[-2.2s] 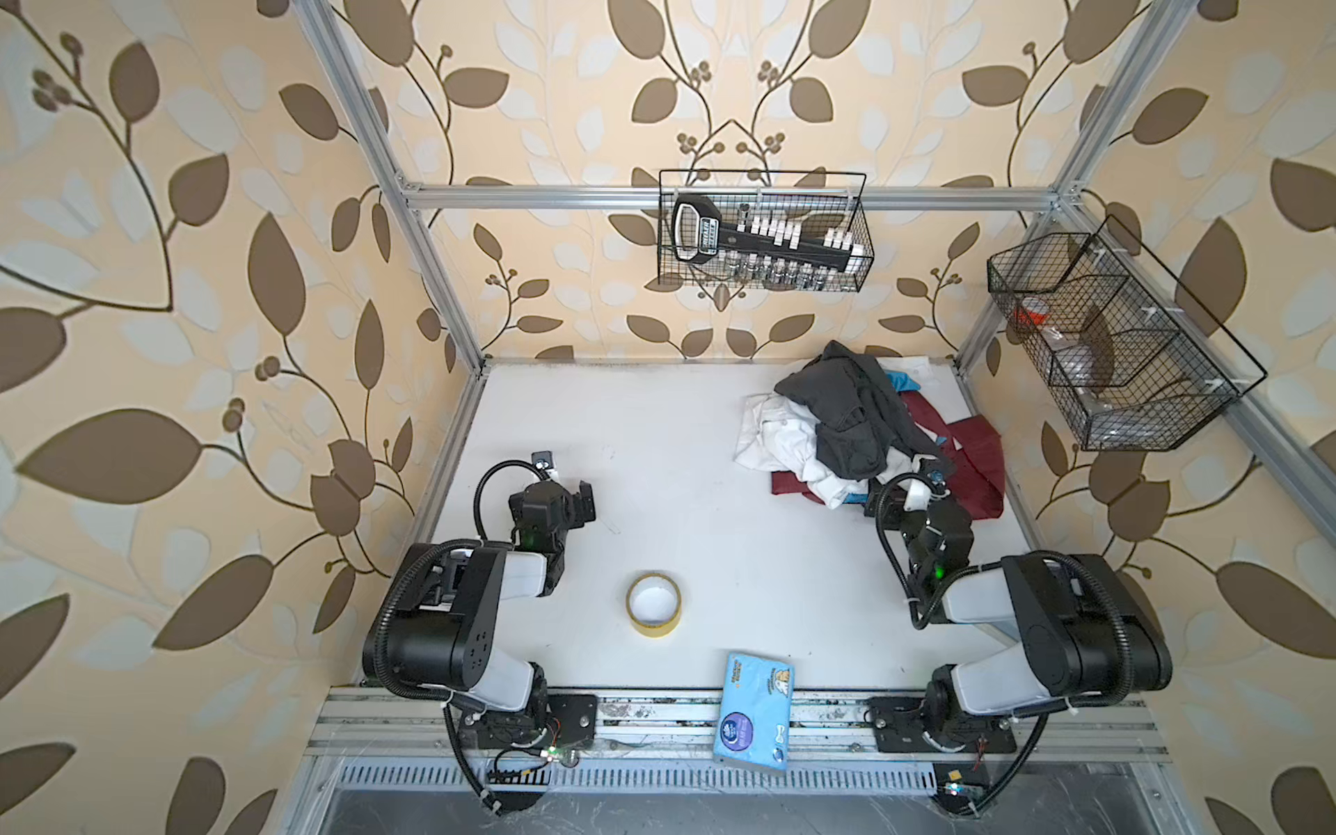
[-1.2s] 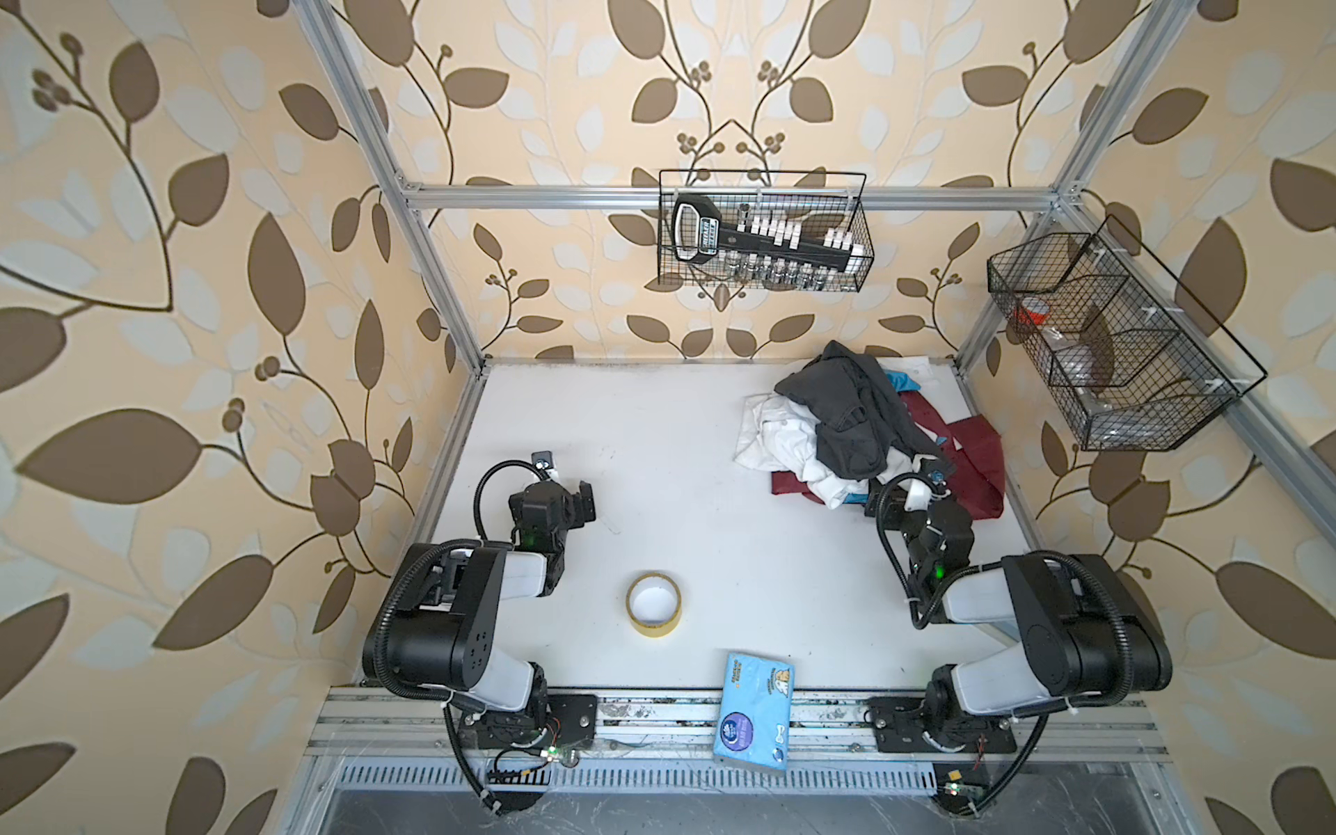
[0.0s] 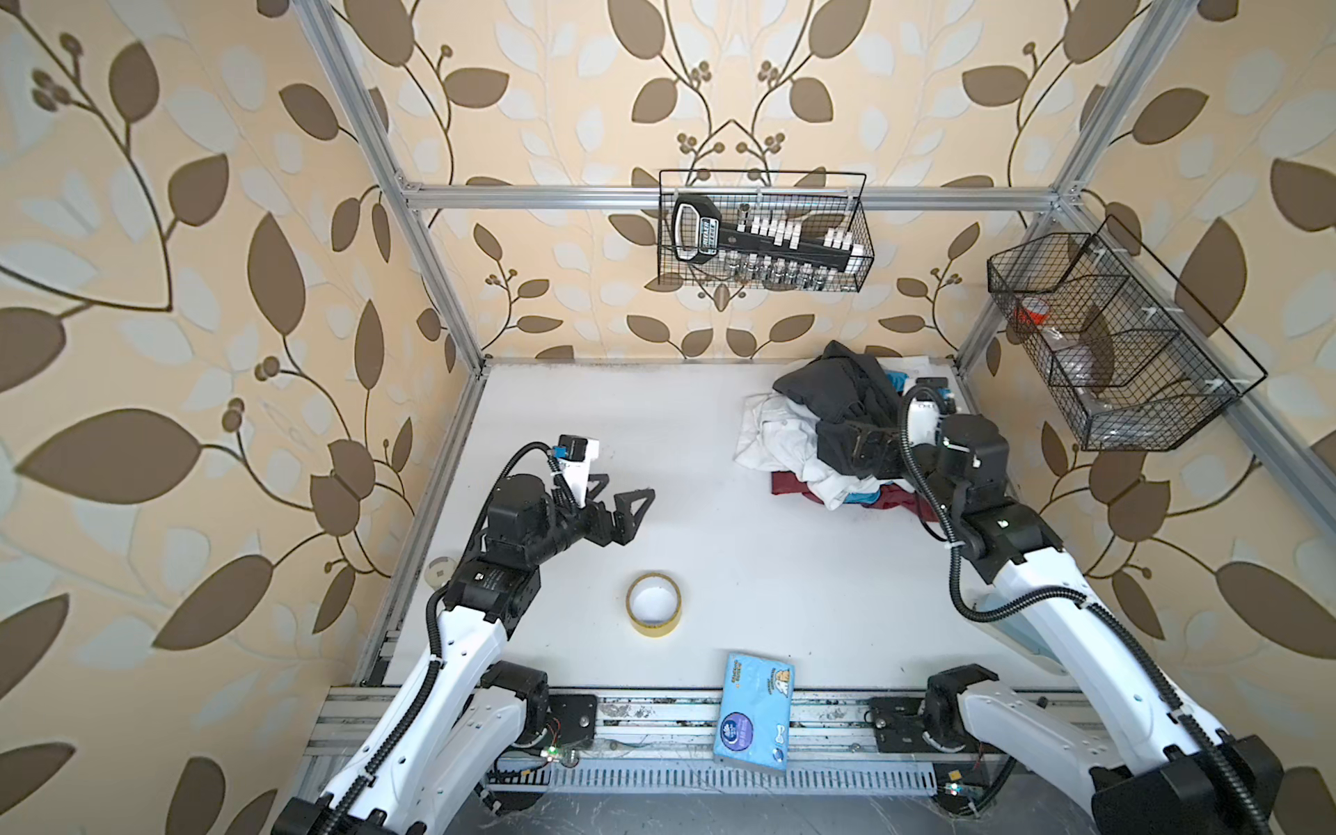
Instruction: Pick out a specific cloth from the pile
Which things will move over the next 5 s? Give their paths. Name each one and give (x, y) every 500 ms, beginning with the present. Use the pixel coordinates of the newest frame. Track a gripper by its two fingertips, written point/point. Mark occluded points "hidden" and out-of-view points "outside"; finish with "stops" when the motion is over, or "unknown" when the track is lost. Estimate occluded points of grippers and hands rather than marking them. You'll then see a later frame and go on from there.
white cloth: (802, 445) (802, 445) (802, 445) (802, 445) (806, 447) (817, 443) (832, 433) (841, 418) (841, 405) (830, 391) (821, 365)
dark gray cloth: (852, 405) (852, 405) (852, 405) (853, 405) (854, 405) (858, 404) (873, 406) (892, 416) (907, 427) stops
maroon cloth: (918, 459) (918, 459) (918, 459) (918, 459) (918, 459) (918, 459) (914, 461) (908, 465) (896, 472) (867, 485) (856, 489)
teal cloth: (875, 434) (875, 434) (875, 434) (875, 434) (875, 434) (875, 434) (873, 436) (865, 441) (850, 449) (829, 453) (822, 452)
lavender cloth: hidden hidden hidden hidden hidden hidden (799, 427) (797, 424) (790, 421) (773, 422) (764, 425)
left gripper: (607, 476)/(653, 493) (629, 491)/(670, 510) stops
right gripper: (841, 443)/(887, 424) (771, 436)/(796, 419) (751, 439)/(772, 420) (747, 445)/(769, 427) (751, 446)/(767, 434) (767, 429)/(775, 423) (782, 396)/(790, 390) (791, 362)/(800, 355) (796, 328)/(804, 322) (799, 299)/(807, 293) (808, 269)/(817, 262)

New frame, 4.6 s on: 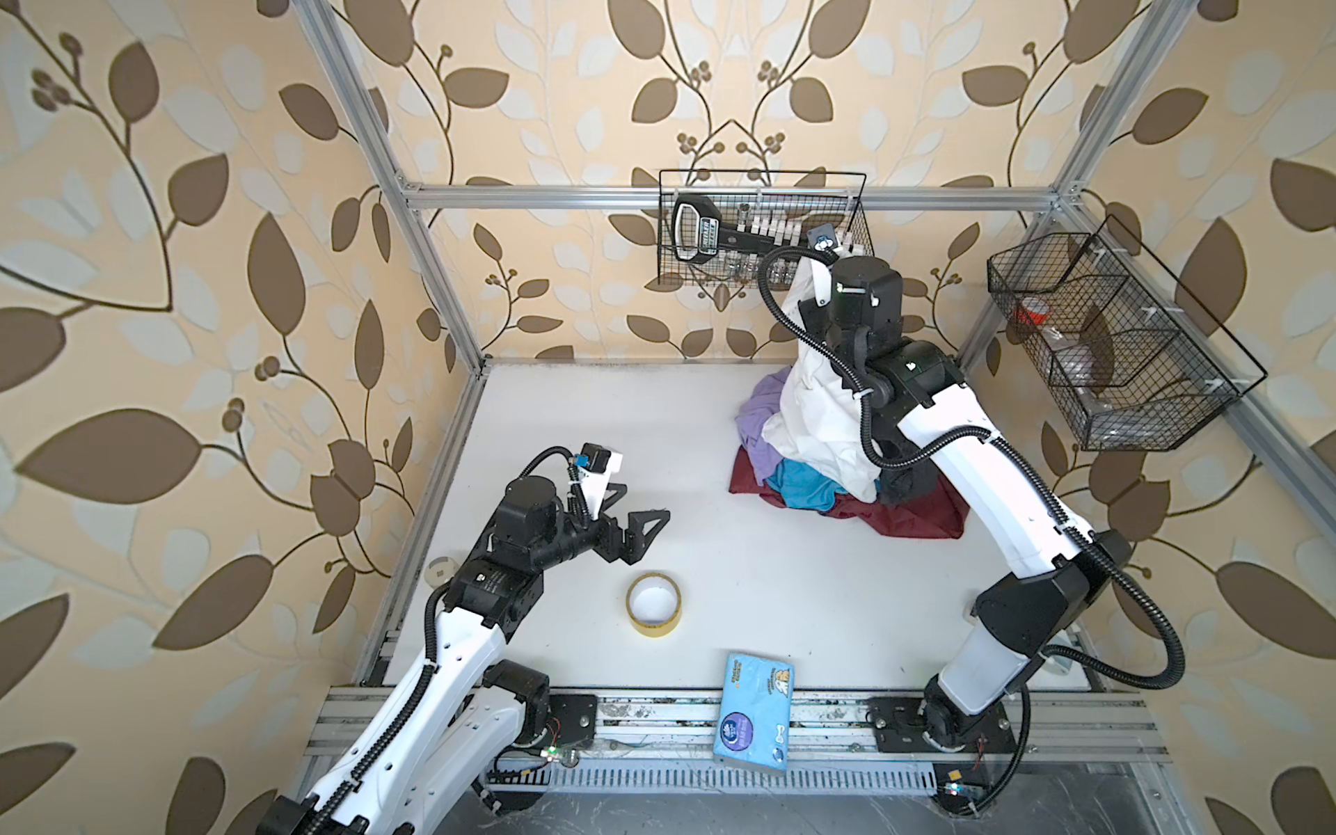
white cloth: (827, 388) (819, 359) (802, 328) (710, 365) (652, 382) (624, 417) (628, 449) (630, 457) (626, 456) (607, 455) (603, 452)
left gripper: (628, 486)/(670, 514) (628, 486)/(670, 514) (625, 485)/(669, 512) (597, 476)/(649, 503) stops
right gripper: (799, 294)/(808, 288) (811, 263)/(819, 255) (814, 236)/(822, 228) (720, 238)/(726, 232) (631, 281)/(636, 275) (589, 352)/(593, 346) (624, 412)/(628, 406) (643, 440)/(647, 434) (633, 459)/(637, 453) (597, 470)/(601, 463) (587, 450)/(606, 435)

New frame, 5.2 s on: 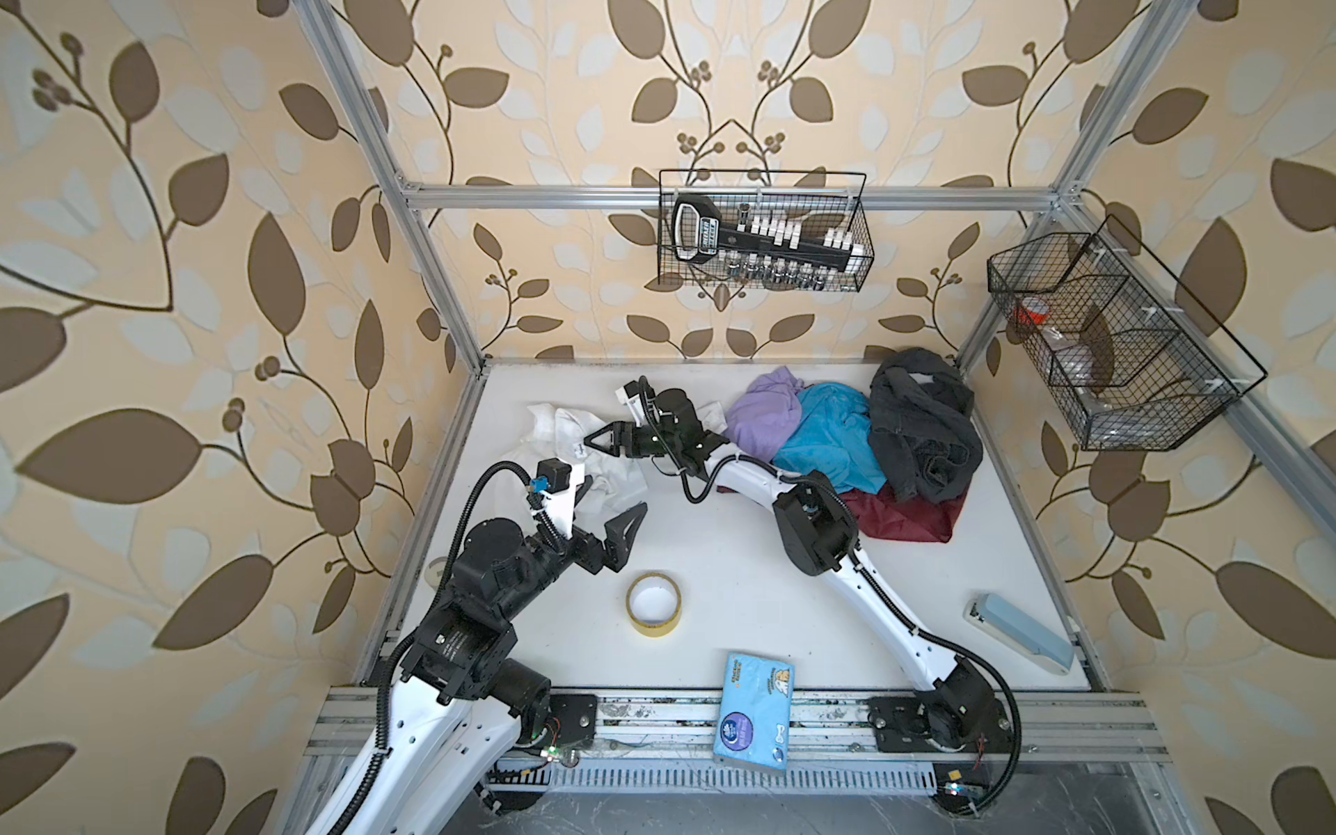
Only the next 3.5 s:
left gripper: (591, 478)/(647, 503) (589, 476)/(647, 501) (585, 476)/(644, 499) (530, 489)/(603, 486) (529, 494)/(599, 495) (530, 491)/(595, 488) (533, 489)/(595, 484) (522, 484)/(584, 476)
right gripper: (582, 443)/(607, 424) (578, 448)/(607, 430) (624, 394)/(659, 377) (784, 426)/(834, 413) (858, 474)/(920, 470) (875, 486)/(938, 487) stops

